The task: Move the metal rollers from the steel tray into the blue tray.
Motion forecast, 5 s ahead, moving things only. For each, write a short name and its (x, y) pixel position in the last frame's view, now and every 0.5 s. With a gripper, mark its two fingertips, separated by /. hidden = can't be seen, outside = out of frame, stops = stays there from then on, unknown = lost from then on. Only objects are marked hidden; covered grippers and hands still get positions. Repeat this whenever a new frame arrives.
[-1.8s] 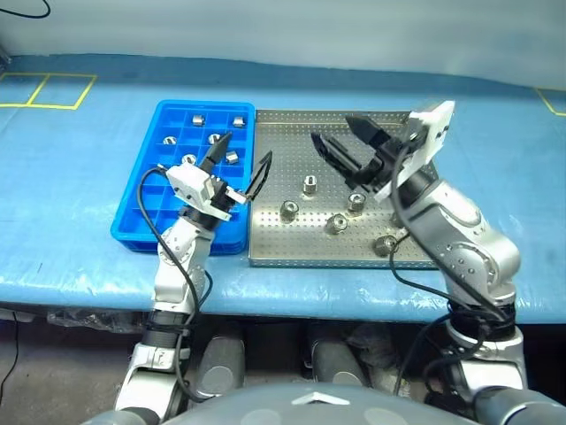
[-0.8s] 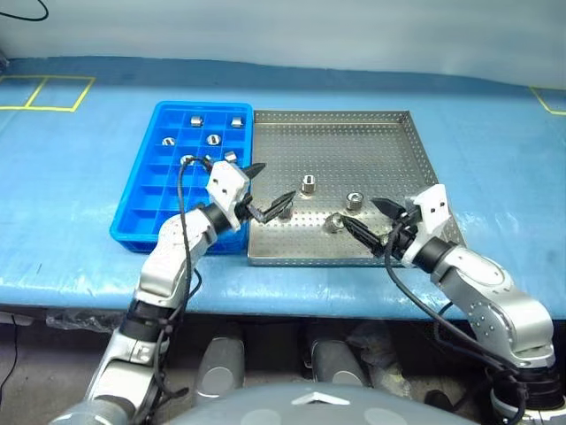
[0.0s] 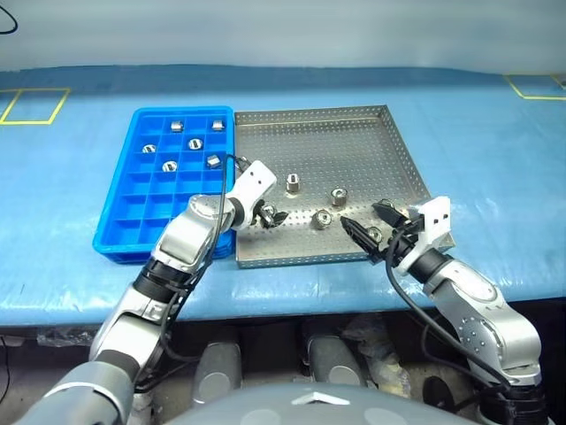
metal roller: (268, 213) (251, 182) (234, 151) (184, 145) (164, 163) (145, 181) (139, 186) stops
metal roller: (293, 183) (292, 183) (291, 183) (292, 183) (294, 183) (296, 182) (295, 182) (292, 182) (252, 171) (204, 157) (157, 156)
left gripper: (264, 200)/(288, 214) (245, 174)/(267, 184) (225, 147)/(246, 154) (194, 129)/(217, 132) (207, 124)/(236, 127) (219, 120)/(255, 122) (244, 129)/(279, 134) (268, 151)/(297, 155) (235, 152)/(261, 154) (191, 150)/(213, 147) (147, 159)/(166, 153)
right gripper: (341, 217)/(372, 204) (339, 209)/(371, 197) (338, 202)/(370, 190) (329, 202)/(361, 191) (327, 201)/(359, 190) (325, 200)/(356, 189) (326, 204)/(358, 193) (328, 207)/(359, 198) (327, 210)/(358, 200) (323, 210)/(355, 200) (320, 212)/(352, 201)

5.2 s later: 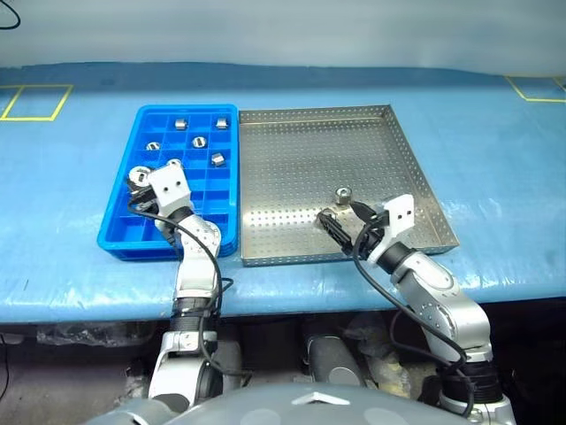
metal roller: hidden hidden (145, 184) (145, 188) (150, 191) (137, 189) (132, 193) (129, 195) (140, 189) (168, 179) (194, 169)
metal roller: (140, 177) (119, 195) (119, 205) (116, 213) hidden (126, 240) (122, 243) (120, 246) (129, 239) (153, 225) (177, 212)
metal roller: (325, 219) (326, 219) (326, 219) (325, 220) (327, 220) (322, 220) (318, 219) (315, 216) (289, 173) hidden hidden
metal roller: (343, 196) (343, 196) (344, 197) (342, 197) (344, 199) (341, 197) (335, 195) (333, 195) (341, 196) (367, 205) (388, 213)
metal roller: hidden hidden hidden hidden hidden (386, 207) (380, 205) (378, 204) hidden (412, 221) (434, 235)
metal roller: hidden hidden hidden hidden hidden hidden (368, 232) (366, 231) hidden hidden (419, 259)
blue compartment tray: (173, 179) (174, 179) (175, 179) (174, 182) (179, 187) (169, 184) (164, 186) (161, 188) (170, 183) (199, 176) (226, 171)
left gripper: (128, 181)/(149, 173) (102, 195)/(128, 189) (101, 205)/(130, 200) (104, 217)/(126, 208) (124, 205)/(170, 207) (270, 138)/(309, 148) (303, 196)/(332, 216) (307, 210)/(328, 222) (279, 169)/(301, 174) (235, 164)/(257, 165) (198, 179)/(220, 181)
right gripper: (318, 213)/(349, 202) (317, 215)/(348, 205) (317, 218)/(348, 206) (317, 216)/(348, 205) (317, 217)/(348, 205) (325, 211)/(356, 200) (333, 212)/(365, 204) (335, 214)/(368, 206) (315, 206)/(345, 194) (294, 207)/(321, 193) (280, 212)/(304, 196)

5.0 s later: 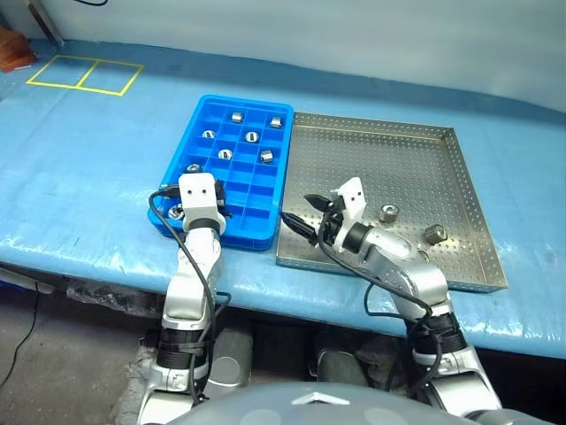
metal roller: (194, 169) hidden (134, 192) (142, 188) (166, 177) hidden hidden hidden (276, 155) (215, 172) (154, 188)
metal roller: (177, 212) (178, 212) (124, 242) (133, 236) (155, 223) (240, 193) (243, 192) (247, 191) (250, 190) (197, 213) (143, 236)
metal roller: hidden hidden (160, 211) (168, 207) hidden hidden hidden hidden (287, 182) (233, 195) (178, 208)
metal roller: (388, 213) (386, 212) (334, 195) (343, 195) (304, 161) (270, 158) (286, 163) (303, 168) (317, 174) (261, 180) (206, 186)
metal roller: (434, 235) (432, 233) (379, 206) hidden (410, 220) (502, 293) (506, 299) (510, 306) (513, 311) (457, 267) (401, 223)
metal roller: (419, 259) hidden (367, 233) hidden hidden (474, 315) (477, 321) (479, 326) (481, 330) (433, 290) (385, 250)
blue compartment tray: (226, 171) (225, 171) (164, 186) (173, 183) (198, 174) (298, 168) (302, 168) (306, 168) (310, 168) (248, 177) (186, 185)
left gripper: (198, 179)/(220, 181) (218, 153)/(256, 155) (293, 149)/(324, 158) (260, 164)/(288, 176) (212, 168)/(242, 179) (149, 197)/(188, 198) (161, 190)/(199, 193) (172, 182)/(209, 187) (188, 173)/(225, 181) (221, 170)/(253, 182) (253, 168)/(282, 184)
right gripper: (280, 212)/(304, 196) (290, 207)/(317, 192) (347, 187)/(380, 188) (332, 196)/(354, 188) (292, 166)/(312, 157) (260, 163)/(279, 151) (276, 167)/(295, 156) (292, 172)/(311, 160) (303, 177)/(325, 163) (330, 189)/(352, 178) (356, 200)/(379, 194)

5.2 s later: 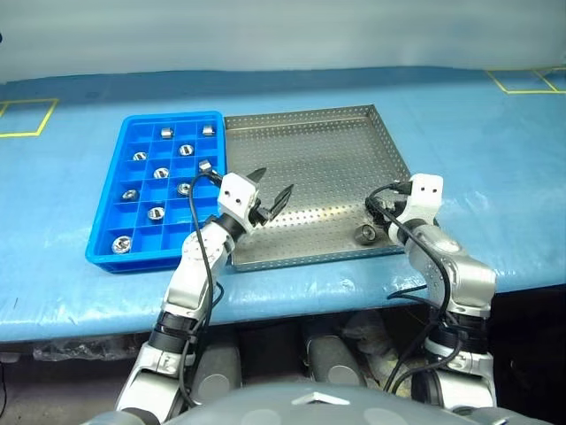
metal roller: (130, 195) (160, 182) (195, 166) (213, 151) (230, 148) (221, 150) (180, 159) (141, 179) (111, 193) (124, 185) (162, 168)
metal roller: (122, 245) hidden hidden (186, 187) (198, 181) (191, 185) (157, 203) (121, 225) (93, 242) (105, 233) (140, 211)
metal roller: (156, 213) (180, 203) (209, 190) (220, 174) (233, 172) (227, 174) (193, 182) (156, 200) (129, 213) (141, 206) (176, 191)
metal roller: (184, 189) (208, 181) (238, 173) (256, 166) (272, 166) (265, 166) (231, 169) (194, 180) (166, 189) (178, 185) (213, 174)
metal roller: (378, 205) (341, 191) (291, 174) (283, 153) (258, 172) hidden (206, 215) (173, 230) (148, 241) (157, 235) (188, 220)
metal roller: (365, 234) hidden hidden (446, 288) (457, 299) hidden hidden hidden (365, 233) (351, 219) (275, 161)
blue compartment tray: (161, 189) (189, 180) (224, 169) (245, 161) (260, 160) (252, 161) (214, 166) (175, 179) (146, 188) (157, 183) (194, 171)
left gripper: (266, 167)/(294, 184) (228, 178)/(258, 190) (180, 192)/(215, 197) (191, 184)/(226, 190) (192, 182)/(225, 189) (218, 176)/(249, 187) (262, 164)/(287, 180) (269, 171)/(295, 187) (274, 175)/(301, 192) (265, 169)/(294, 185) (236, 166)/(268, 180)
right gripper: (367, 205)/(390, 200) (331, 196)/(352, 187) (283, 182)/(302, 171) (273, 161)/(295, 151) (250, 182)/(270, 169) (275, 187)/(298, 173) (329, 186)/(358, 174) (338, 206)/(366, 197) (348, 225)/(371, 216) (338, 222)/(354, 207) (261, 165)/(276, 149)

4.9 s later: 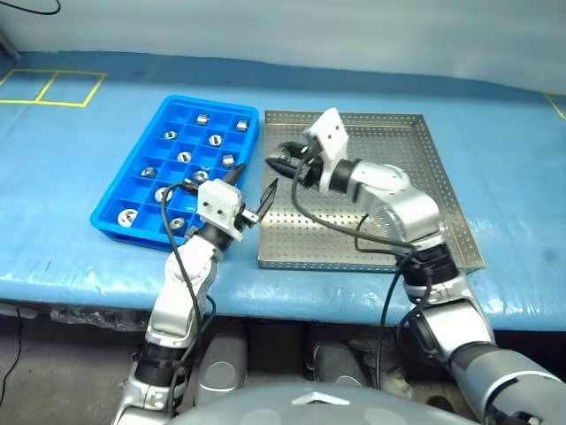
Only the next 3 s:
metal roller: (149, 173) (216, 151) (242, 145) (256, 144) (250, 146) (188, 166) (127, 186)
metal roller: (127, 218) (190, 186) (215, 180) (226, 176) (221, 180) (165, 206) (108, 233)
metal roller: (164, 195) (225, 174) (249, 170) (262, 168) (256, 171) (200, 189) (144, 206)
metal roller: (201, 176) (263, 166) hidden hidden (294, 166) (237, 175) (180, 185)
metal roller: (177, 224) (232, 205) (253, 201) (264, 199) (258, 202) (209, 218) (159, 235)
metal roller: (281, 156) (252, 180) (270, 188) (290, 193) (291, 198) (241, 207) (190, 216)
blue compartment tray: (180, 173) (249, 162) (277, 160) (291, 159) (285, 161) (222, 172) (160, 184)
left gripper: (246, 163)/(278, 178) (195, 181)/(232, 189) (201, 178)/(236, 188) (211, 175)/(245, 187) (238, 169)/(268, 188) (250, 166)/(282, 186) (263, 164)/(295, 185)
right gripper: (266, 159)/(282, 144) (241, 186)/(253, 168) (263, 189)/(276, 169) (287, 186)/(302, 164) (309, 178)/(330, 157) (326, 172)/(356, 155) (342, 166)/(381, 154)

